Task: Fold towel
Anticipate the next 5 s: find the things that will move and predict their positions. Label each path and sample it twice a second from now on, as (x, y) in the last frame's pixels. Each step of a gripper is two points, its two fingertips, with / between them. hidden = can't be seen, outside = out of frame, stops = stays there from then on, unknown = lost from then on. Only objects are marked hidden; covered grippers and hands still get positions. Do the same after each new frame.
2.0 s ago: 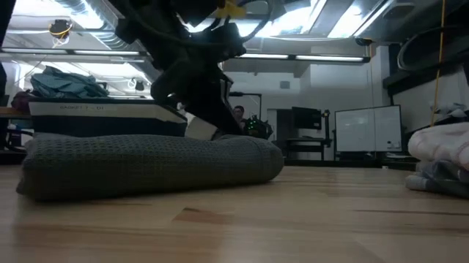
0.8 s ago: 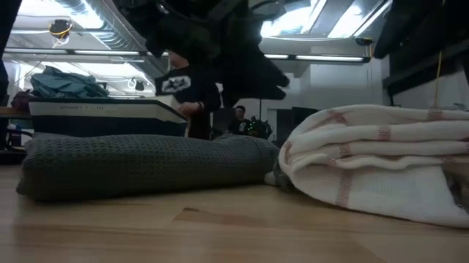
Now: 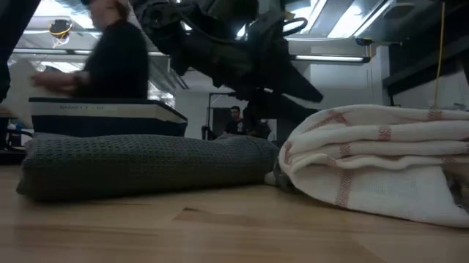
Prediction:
white towel with red stripes: (383, 161) (383, 161) (383, 161) (383, 161) (381, 159) (380, 155) (378, 151) (381, 151) (386, 154) (392, 156) (396, 155)
left gripper: (322, 99)/(311, 126) (328, 118)/(302, 150) (325, 139)/(293, 168) (323, 150)/(293, 175) (324, 152)/(295, 176) (325, 152)/(297, 176) (325, 152)/(298, 177) (324, 152)/(299, 177) (323, 152)/(298, 176) (322, 152)/(298, 176) (316, 155)/(297, 176)
right gripper: outside outside (466, 121)/(468, 146) (449, 129)/(467, 157) (433, 132)/(462, 164) (427, 127)/(458, 162) (420, 122)/(453, 161) (414, 124)/(447, 163) (408, 130)/(441, 167) (402, 136)/(435, 170) (393, 139)/(424, 172)

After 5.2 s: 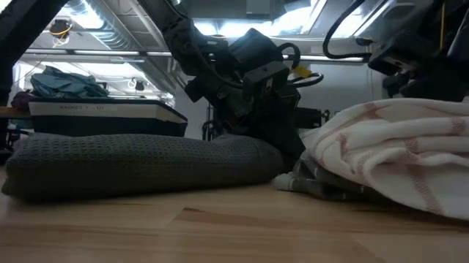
dark gray waffle towel: (140, 165) (140, 165) (138, 165) (134, 165) (129, 164) (122, 164) (116, 164) stops
white towel with red stripes: (397, 153) (397, 153) (397, 153) (396, 152) (389, 148) (371, 145) (352, 120) (336, 134) (320, 149) (314, 149) (310, 153)
gray checked towel: (379, 180) (379, 180) (379, 180) (377, 180) (371, 179) (355, 174) (334, 169) (339, 174) (343, 179) (341, 181) (340, 184)
left gripper: (312, 157)/(297, 175) (311, 158)/(297, 175) (311, 158)/(297, 175) (310, 157)/(295, 174) (306, 154)/(291, 173) (297, 144)/(286, 161) (290, 118)/(280, 134) (288, 123)/(278, 139) (286, 128)/(276, 143) (282, 131)/(272, 145) (280, 133)/(270, 148)
right gripper: (388, 139)/(418, 172) (388, 139)/(418, 172) (392, 142)/(418, 172) (387, 142)/(412, 171) (380, 139)/(403, 166) (372, 131)/(395, 157) (362, 98)/(390, 128) (359, 95)/(396, 126) (355, 91)/(403, 124) (349, 75)/(394, 98) (355, 91)/(397, 106)

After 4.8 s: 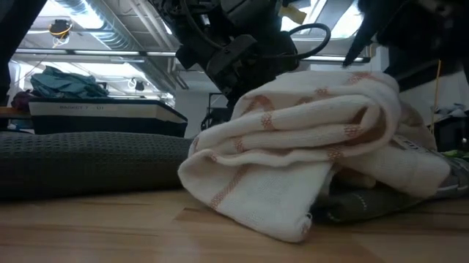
white towel with red stripes: (311, 149) (307, 154) (303, 153) (318, 154) (354, 156) (383, 158) (383, 158) (383, 159) (383, 160) (378, 160) (365, 159)
gray checked towel: (340, 183) (339, 184) (337, 184) (342, 183) (356, 182) (366, 180) (366, 180) (366, 180) (366, 180) (364, 181) (357, 183)
left gripper: (280, 132)/(270, 147) (279, 134)/(270, 148) (278, 134)/(269, 148) (284, 134)/(274, 149) (297, 136)/(286, 152) (307, 137)/(296, 153) (306, 138)/(294, 154) (305, 139)/(293, 154) (305, 140)/(293, 155) (305, 143)/(293, 158) (306, 149)/(293, 166)
right gripper: (344, 66)/(388, 82) (365, 105)/(404, 118) (387, 114)/(424, 129) (410, 125)/(450, 144) (409, 122)/(452, 139) (408, 120)/(454, 134) (405, 116)/(452, 131) (401, 114)/(453, 128) (400, 116)/(463, 128) (395, 121)/(465, 139) (384, 132)/(454, 166)

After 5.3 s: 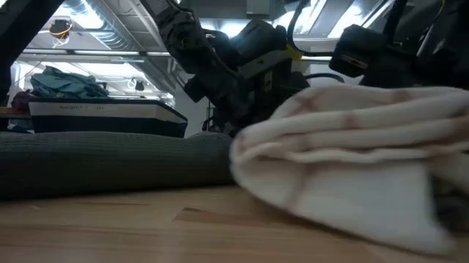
dark gray waffle towel: (115, 163) (111, 163) (108, 162) stops
white towel with red stripes: (358, 159) (324, 155) (304, 143) (276, 128) (265, 150) (267, 155) (268, 154) (271, 151) (272, 152) (273, 156) (273, 159)
gray checked towel: (353, 184) (329, 182) (309, 178) (293, 175) (309, 181) (309, 185) (310, 184) (315, 183) (315, 183) (313, 183) (309, 185)
left gripper: (306, 153)/(293, 170) (287, 144)/(276, 160) (272, 113)/(261, 128) (256, 91)/(246, 107) (259, 127)/(249, 142) (253, 131)/(243, 145) (254, 131)/(245, 145) (261, 130)/(251, 144) (262, 131)/(252, 145) (265, 139)/(254, 153) (267, 155)/(255, 168)
right gripper: (377, 139)/(447, 183) (350, 131)/(413, 173) (338, 114)/(391, 156) (331, 98)/(369, 143) (320, 108)/(353, 155) (320, 103)/(366, 144) (333, 107)/(370, 147) (341, 114)/(372, 152) (348, 121)/(384, 158) (352, 134)/(405, 176) (344, 145)/(424, 199)

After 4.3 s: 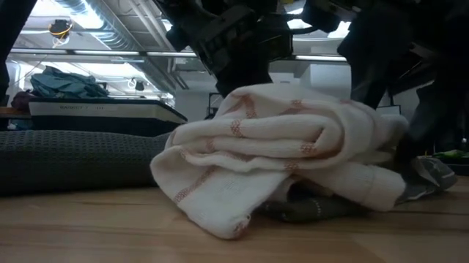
dark gray waffle towel: (105, 161) (105, 161) (105, 161) (105, 161) (105, 161) (105, 161) (105, 161) (105, 161) (105, 161) (101, 164) (111, 171)
white towel with red stripes: (273, 154) (273, 158) (273, 160) (276, 159) (279, 157) (283, 156) (274, 151) (224, 68) (121, 4) (50, 64) (57, 106)
gray checked towel: (315, 183) (311, 184) (308, 185) (310, 185) (311, 184) (302, 181) (286, 167) (250, 109) (158, 51) (110, 117) (121, 139)
left gripper: (264, 133)/(254, 147) (266, 148)/(254, 162) (266, 160)/(254, 174) (260, 155)/(248, 168) (253, 150)/(243, 163) (249, 148)/(239, 161) (243, 132)/(233, 146) (208, 70)/(198, 83) (128, 7)/(119, 20) (99, 95)/(89, 107) (106, 128)/(97, 139)
right gripper: (355, 130)/(398, 167) (347, 141)/(416, 190) (340, 149)/(428, 206) (333, 142)/(411, 194) (327, 136)/(395, 181) (321, 128)/(363, 162) (312, 107)/(339, 131) (284, 53)/(307, 77) (176, 22)/(187, 47) (110, 84)/(136, 117) (125, 110)/(150, 139)

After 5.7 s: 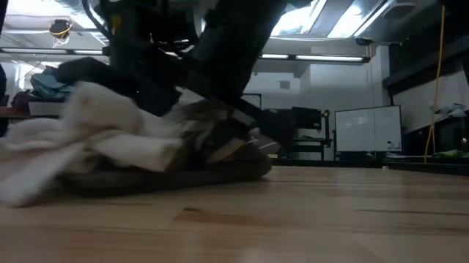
dark gray waffle towel: (163, 171) (244, 170) (292, 170) (289, 170) (287, 171) stops
white towel with red stripes: (94, 140) (217, 147) (291, 150) (288, 149) (285, 147) (284, 147) (284, 147) (284, 147) (284, 147) (284, 147) (287, 156)
gray checked towel: (165, 142) (257, 143) (312, 144) (311, 146) (311, 147) (311, 148) (311, 148) (311, 148) (311, 148) (311, 148) (312, 156)
left gripper: (143, 140)/(128, 145) (148, 144)/(130, 145) (158, 141)/(139, 140) (173, 129)/(160, 129) (189, 116)/(181, 117) outside outside outside (295, 58)/(243, 64) (317, 99)/(258, 102) (319, 149)/(269, 144)
right gripper: (180, 124)/(198, 157) (255, 128)/(280, 146) (298, 123)/(327, 130) (292, 105)/(322, 110) (285, 87)/(316, 89) outside outside outside (336, 28)/(341, 31) (318, 86)/(322, 90) (319, 131)/(324, 133)

